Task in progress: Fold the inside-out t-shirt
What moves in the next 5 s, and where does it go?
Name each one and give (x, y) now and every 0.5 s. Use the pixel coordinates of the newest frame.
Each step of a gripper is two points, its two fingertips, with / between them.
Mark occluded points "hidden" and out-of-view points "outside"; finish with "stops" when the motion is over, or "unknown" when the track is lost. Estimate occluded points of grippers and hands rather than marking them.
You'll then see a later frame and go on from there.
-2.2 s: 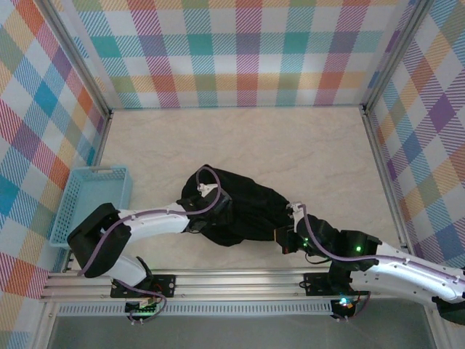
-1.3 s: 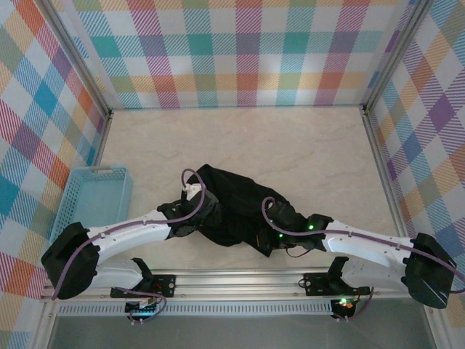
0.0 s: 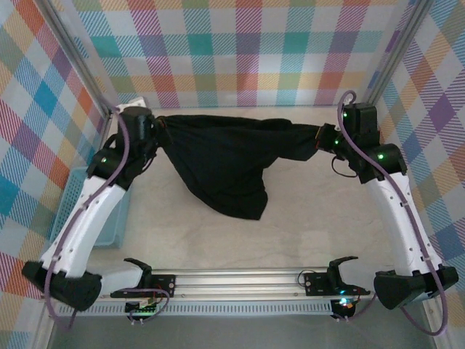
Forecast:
black t-shirt: (230, 156) (238, 193) (237, 194) (239, 193) (240, 192) (243, 194) (246, 200) stops
robot's left gripper: (160, 126)/(161, 126) (226, 217)/(242, 223) (176, 197)/(196, 191) (208, 212)/(228, 214) (218, 214)/(238, 217) (229, 209)/(232, 209) (217, 219)/(217, 219) (221, 221)/(222, 221) (216, 218)/(218, 218) (211, 218)/(221, 221) (225, 210)/(234, 212)
robot's right gripper: (321, 133)/(322, 134) (310, 178)/(324, 185) (249, 193)/(267, 193) (244, 216)/(256, 216) (252, 215)/(253, 215) (260, 214)/(261, 214) (273, 225)/(276, 225) (242, 214)/(256, 211) (251, 202)/(251, 202) (259, 198)/(259, 198) (261, 195)/(262, 195)

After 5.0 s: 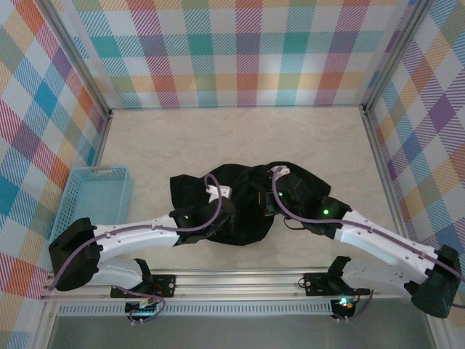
robot's left gripper: (224, 210)/(234, 212) (198, 217)/(216, 218) (236, 216)/(249, 220) (240, 215)/(254, 216) (253, 221)/(255, 221) (255, 219)/(255, 219) (243, 218)/(243, 218) (231, 225)/(231, 225) (226, 226)/(227, 226) (227, 227)/(227, 227) (221, 223)/(221, 223)
robot's right gripper: (262, 195)/(262, 195) (266, 207)/(266, 207) (257, 206)/(257, 206) (268, 218)/(269, 218) (274, 225)/(275, 226) (273, 223)/(274, 224) (266, 213)/(277, 215) (250, 201)/(262, 203) (253, 202)/(253, 202) (239, 205)/(249, 207) (266, 196)/(267, 196)

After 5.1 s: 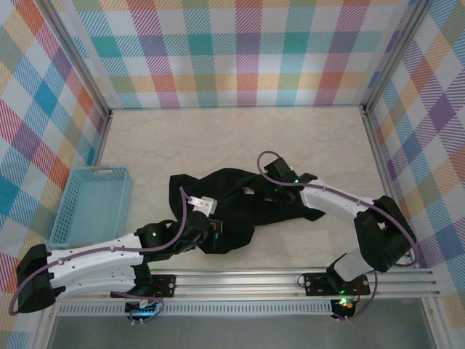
black t-shirt: (238, 204) (238, 204) (240, 202) (245, 198) (248, 197) (251, 197) stops
robot's left gripper: (220, 223)/(220, 223) (220, 226)/(220, 226) (216, 222)/(216, 222) (205, 216)/(205, 216) (211, 190)/(211, 190) (219, 208)/(219, 208) (231, 204)/(231, 204) (230, 208)/(232, 208) (218, 216)/(230, 218) (224, 221)/(224, 221) (229, 220)/(229, 220)
robot's right gripper: (271, 194)/(272, 194) (241, 203)/(255, 204) (255, 197)/(256, 197) (279, 188)/(279, 188) (296, 174)/(297, 174) (287, 192)/(301, 192) (247, 217)/(262, 212) (243, 210)/(243, 210) (253, 208)/(253, 208) (263, 217)/(266, 216) (244, 216)/(258, 209)

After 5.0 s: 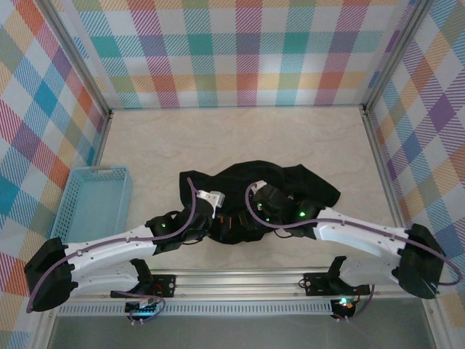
robot's left gripper: (229, 220)/(229, 220) (220, 220)/(221, 220) (209, 228)/(223, 232) (232, 221)/(246, 227) (231, 232)/(237, 234) (221, 229)/(231, 234) (227, 221)/(239, 228) (240, 225)/(240, 225) (216, 208)/(217, 208) (178, 194)/(178, 194) (177, 196)/(178, 196)
robot's right gripper: (244, 215)/(258, 209) (259, 204)/(259, 204) (263, 218)/(263, 218) (263, 225)/(268, 224) (257, 220)/(260, 219) (248, 211)/(249, 211) (245, 212)/(246, 212) (246, 208)/(246, 208) (235, 184)/(238, 184) (259, 198)/(275, 197) (262, 218)/(276, 219)

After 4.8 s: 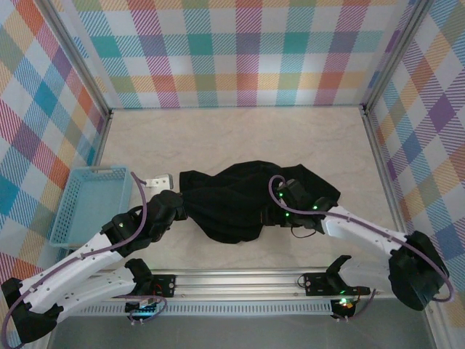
black t-shirt: (250, 197) (250, 197) (237, 157) (228, 169) (219, 182) (214, 183) (212, 183) (215, 181) (219, 178) (222, 175) (238, 179)
robot's left gripper: (177, 195)/(178, 195) (176, 194)/(176, 194) (159, 106)/(159, 106) (178, 120)/(178, 120) (171, 128)/(171, 128) (144, 125)/(145, 125) (140, 125)/(140, 125) (93, 61)/(94, 60) (57, 53)/(57, 53) (218, 144)/(218, 144) (294, 211)/(298, 213)
robot's right gripper: (265, 218)/(280, 218) (262, 209)/(263, 209) (281, 117)/(281, 117) (277, 165)/(277, 165) (270, 176)/(282, 175) (272, 203)/(293, 202) (269, 201)/(278, 201) (289, 99)/(290, 99) (269, 58)/(269, 58) (272, 88)/(272, 88) (289, 91)/(303, 95)

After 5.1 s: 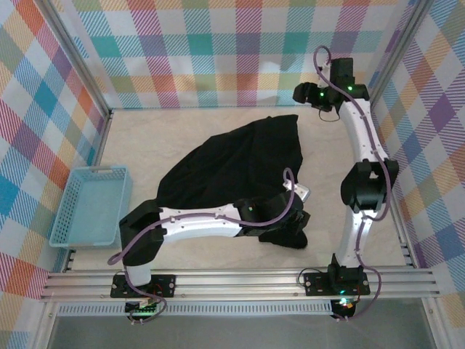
black t-shirt: (241, 180) (241, 180) (241, 180) (240, 180) (243, 181) (246, 181) (248, 181) (248, 181) (248, 181) (247, 174) (246, 142)
robot's left gripper: (297, 211)/(306, 216) (239, 193)/(261, 201) (160, 204)/(183, 198) (151, 213)/(174, 204) (156, 214)/(173, 207) (160, 225)/(178, 217) (177, 222)/(185, 219) (177, 219)/(188, 217) (175, 226)/(183, 224) (178, 219)/(178, 218) (134, 130)/(134, 130)
robot's right gripper: (295, 96)/(311, 101) (301, 151)/(319, 158) (285, 230)/(304, 235) (295, 238)/(300, 239) (312, 211)/(312, 211) (320, 210)/(320, 210) (321, 208)/(321, 208) (324, 207)/(324, 208) (324, 207)/(325, 208) (326, 197)/(326, 197) (373, 122)/(374, 122)

